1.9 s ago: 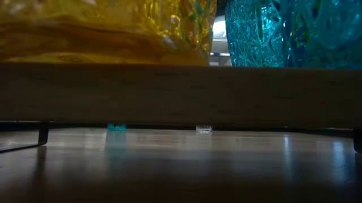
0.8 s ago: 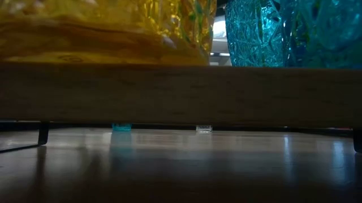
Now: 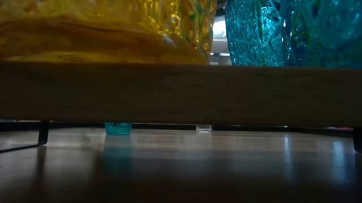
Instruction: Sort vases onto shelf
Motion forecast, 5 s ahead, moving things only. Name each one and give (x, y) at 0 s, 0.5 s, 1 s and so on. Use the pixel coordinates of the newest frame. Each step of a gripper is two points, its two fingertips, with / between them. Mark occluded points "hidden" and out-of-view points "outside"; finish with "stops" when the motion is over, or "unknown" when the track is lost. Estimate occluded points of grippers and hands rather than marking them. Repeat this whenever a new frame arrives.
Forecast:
small blue glass vase: (118, 107) (118, 107) (123, 107) (127, 108) (125, 108) (127, 108) hidden hidden hidden hidden (238, 53)

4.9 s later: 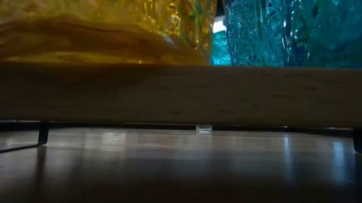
small blue glass vase: (234, 53) (244, 54) (243, 53) (242, 52) (242, 50) (247, 51) (251, 51) stops

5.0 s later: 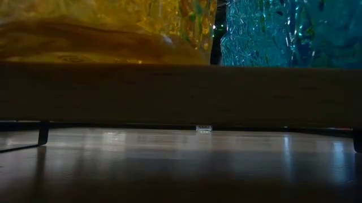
clear glass vase: (204, 112) (204, 112) (204, 112) (205, 112) (204, 112) (204, 112) (204, 112) (204, 111) (203, 110) (202, 107) (207, 102)
right gripper: (192, 97)/(219, 97) (192, 100)/(218, 100) (193, 103)/(216, 103) (196, 104)/(214, 104) (197, 104)/(212, 104) (197, 104)/(212, 104) (197, 104)/(212, 104) (196, 104)/(212, 104) (194, 102)/(212, 102) (193, 98)/(213, 98) (196, 92)/(219, 92)

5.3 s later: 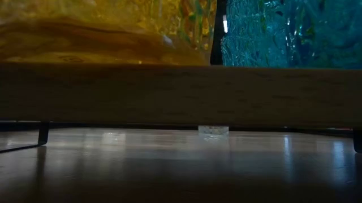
clear glass vase: (214, 99) (228, 91) hidden hidden hidden hidden hidden hidden hidden hidden hidden
right gripper: (201, 87)/(227, 87) (215, 79)/(242, 79) outside outside outside outside outside outside outside outside outside

